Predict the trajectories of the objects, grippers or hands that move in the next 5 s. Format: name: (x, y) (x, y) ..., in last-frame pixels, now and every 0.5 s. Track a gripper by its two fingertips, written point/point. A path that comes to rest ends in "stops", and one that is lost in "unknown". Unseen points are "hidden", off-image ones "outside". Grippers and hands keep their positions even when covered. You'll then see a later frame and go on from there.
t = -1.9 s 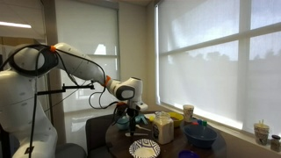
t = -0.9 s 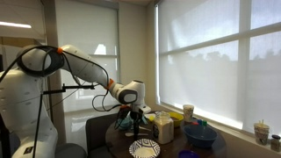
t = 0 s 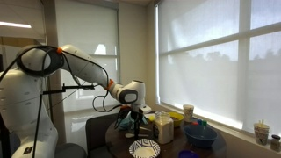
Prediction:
white plastic spoon: (137, 135) (137, 135) (137, 135) (137, 129) (139, 121) (142, 114) (146, 108) (150, 107) (154, 107) (158, 107) (164, 107)
gripper: (136, 137)/(136, 135) (137, 137)/(137, 135) (137, 136)/(137, 135) (138, 130)/(138, 129) (140, 121)/(140, 121) (143, 114)/(142, 114) (148, 108)/(147, 108) (153, 108)/(152, 108) (157, 108)/(156, 108) (158, 108)/(157, 108) (165, 108)/(164, 107)

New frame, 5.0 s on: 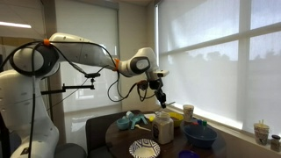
white plastic spoon: (164, 107) (168, 109) (169, 111) (169, 112) (168, 112) (170, 111) (170, 109) (170, 110) (170, 109) (168, 106) (159, 102)
gripper: (165, 108)/(164, 107) (168, 111)/(168, 110) (170, 113)/(169, 112) (169, 113)/(169, 111) (169, 112)/(168, 110) (171, 112)/(170, 110) (171, 110)/(171, 108) (171, 110)/(171, 108) (171, 111)/(171, 109) (170, 108)/(170, 106) (160, 102)/(160, 100)

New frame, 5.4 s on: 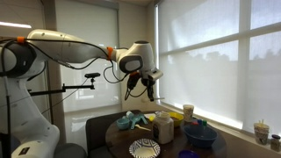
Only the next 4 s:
white plastic spoon: (152, 100) (149, 101) (145, 102) (137, 113) (132, 126) (133, 132) (134, 134) stops
gripper: (152, 101)/(152, 100) (150, 102)/(150, 101) (146, 104)/(146, 103) (135, 115)/(134, 114) (131, 127)/(131, 126) (134, 133)/(134, 132) (136, 135)/(135, 133) (138, 126)/(135, 121) (132, 110)/(129, 106)

